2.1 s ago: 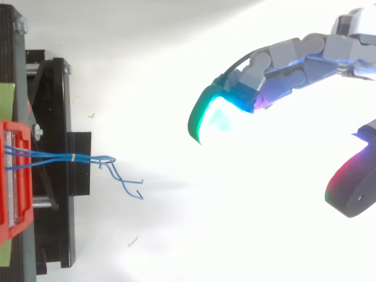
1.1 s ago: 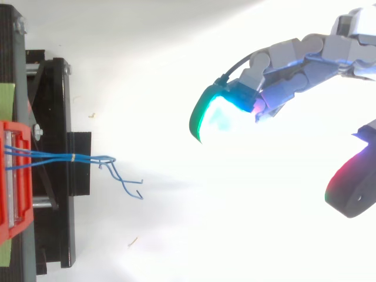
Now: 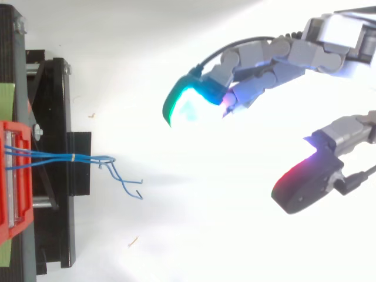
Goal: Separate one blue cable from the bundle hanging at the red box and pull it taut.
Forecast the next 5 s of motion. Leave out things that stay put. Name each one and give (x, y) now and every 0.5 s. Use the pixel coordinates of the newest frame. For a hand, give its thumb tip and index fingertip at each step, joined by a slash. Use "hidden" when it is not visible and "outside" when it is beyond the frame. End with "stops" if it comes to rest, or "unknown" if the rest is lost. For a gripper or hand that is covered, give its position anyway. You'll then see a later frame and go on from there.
blue cable: (65, 157) (65, 157) (65, 157) (65, 157) (65, 157) (65, 157) (65, 159) (66, 162) (65, 161) (65, 161) (67, 165)
blue cable: (79, 164) (79, 164) (79, 164) (79, 164) (79, 164) (79, 164) (79, 167) (79, 170) (79, 170) (79, 169) (82, 174)
blue cable with tape marker: (75, 166) (75, 166) (75, 166) (75, 166) (75, 166) (75, 166) (75, 168) (75, 170) (75, 170) (76, 170) (78, 174)
five-fingered robot hand: (270, 189)/(176, 127) (251, 176)/(170, 109) (209, 176)/(147, 123) (192, 165)/(132, 116) (188, 161)/(130, 105) (183, 188)/(122, 125) (159, 197)/(108, 144) (139, 204)/(95, 160) (136, 204)/(91, 159) (130, 203)/(88, 163) (119, 217)/(86, 187)

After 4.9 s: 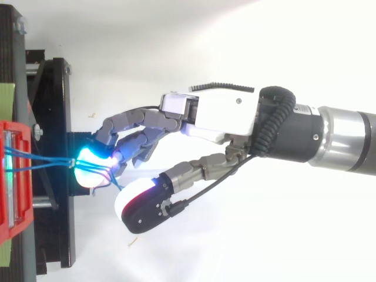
blue cable: (66, 164) (70, 169) (74, 163) (76, 143) (77, 140) (78, 143) (79, 147) (79, 152) (79, 161) (79, 161) (75, 169)
blue cable: (81, 173) (85, 179) (93, 169) (102, 142) (98, 141) (100, 145) (107, 152) (105, 151) (103, 152) (101, 156) (100, 158)
blue cable with tape marker: (78, 173) (82, 178) (90, 168) (98, 146) (93, 143) (96, 146) (103, 152) (102, 151) (99, 153) (98, 157) (94, 157)
five-fingered robot hand: (119, 215)/(85, 184) (119, 223)/(89, 197) (113, 210)/(88, 191) (103, 176)/(82, 165) (99, 157)/(88, 155) (97, 156)/(92, 161) (93, 152)/(98, 169) (96, 161)/(99, 171) (102, 174)/(99, 172) (98, 164)/(100, 176) (101, 181)/(102, 180)

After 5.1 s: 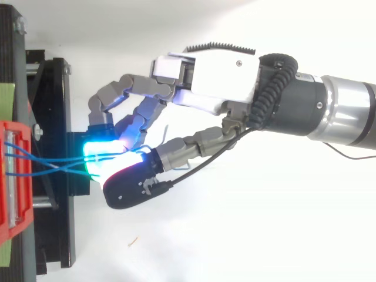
blue cable: (74, 172) (60, 184) (54, 175) (62, 171) (62, 172) (61, 173) (63, 176) (65, 172) stops
blue cable: (100, 158) (104, 160) (105, 158) (105, 156) (106, 162) (110, 169) (108, 181) (109, 190) (104, 194) (99, 198) (102, 196)
blue cable with tape marker: (93, 156) (100, 162) (99, 163) (99, 165) (101, 172) (109, 176) (106, 190) (107, 200) (97, 209) (86, 219) (86, 216)
five-fingered robot hand: (102, 188)/(102, 180) (112, 200)/(105, 183) (102, 177)/(104, 184) (96, 176)/(104, 185) (99, 188)/(105, 188) (99, 202)/(109, 198) (105, 216)/(111, 209) (107, 227)/(112, 213) (111, 234)/(111, 214) (114, 240)/(110, 215) (113, 237)/(111, 214)

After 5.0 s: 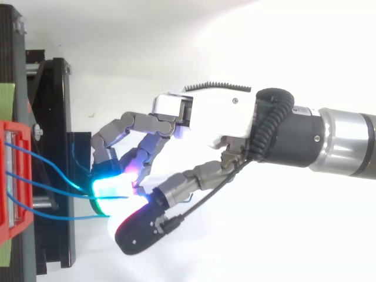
blue cable: (102, 196) (102, 200) (94, 198) (99, 199) (96, 197) (99, 192) (92, 186) (93, 186) (99, 187) (102, 183) (98, 188)
blue cable with tape marker: (86, 216) (86, 216) (79, 217) (75, 213) (70, 210) (70, 213) (67, 213) (64, 213) stops
five-fingered robot hand: (113, 237)/(111, 214) (109, 233)/(111, 214) (128, 256)/(112, 216) (106, 221)/(109, 215) (103, 214)/(108, 213) (109, 231)/(109, 214) (116, 236)/(110, 213) (124, 239)/(114, 213) (109, 211)/(113, 212) (104, 202)/(113, 213) (100, 177)/(109, 213)

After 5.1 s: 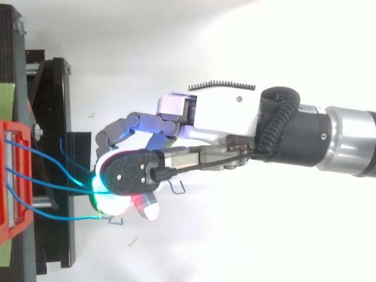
blue cable: (61, 166) (62, 167) (63, 167) (64, 166) (64, 166) (64, 166) (64, 166) (65, 166) (65, 167) (65, 166) (66, 160)
blue cable: (98, 189) (100, 187) (102, 186) (104, 186) (105, 187) (107, 187) (107, 187) (110, 188) (112, 191) (117, 191) (124, 191)
blue cable with tape marker: (63, 214) (63, 214) (63, 215) (63, 215) (63, 215) (63, 216) (63, 216) (63, 216) (63, 216) (64, 204) (65, 191)
five-fingered robot hand: (99, 172)/(109, 213) (101, 190)/(109, 214) (104, 208)/(110, 216) (104, 217)/(111, 217) (105, 219)/(110, 217) (105, 220)/(110, 216) (104, 220)/(110, 217) (105, 218)/(111, 216) (107, 219)/(114, 218) (117, 219)/(124, 218) (135, 219)/(141, 217)

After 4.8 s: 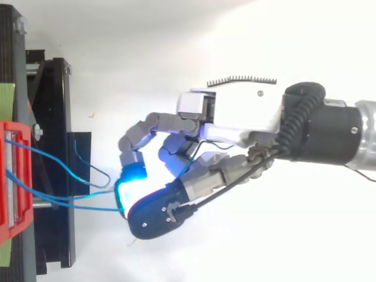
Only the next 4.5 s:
blue cable: (65, 166) (67, 151) (65, 145) stops
blue cable: (122, 190) (129, 192) (129, 181) (127, 180) stops
blue cable with tape marker: (65, 193) (64, 189) (66, 180) (65, 182) stops
five-fingered robot hand: (127, 219)/(133, 217) (146, 219)/(154, 216) (163, 197)/(161, 202) (160, 197)/(157, 202) (158, 197)/(153, 202) stops

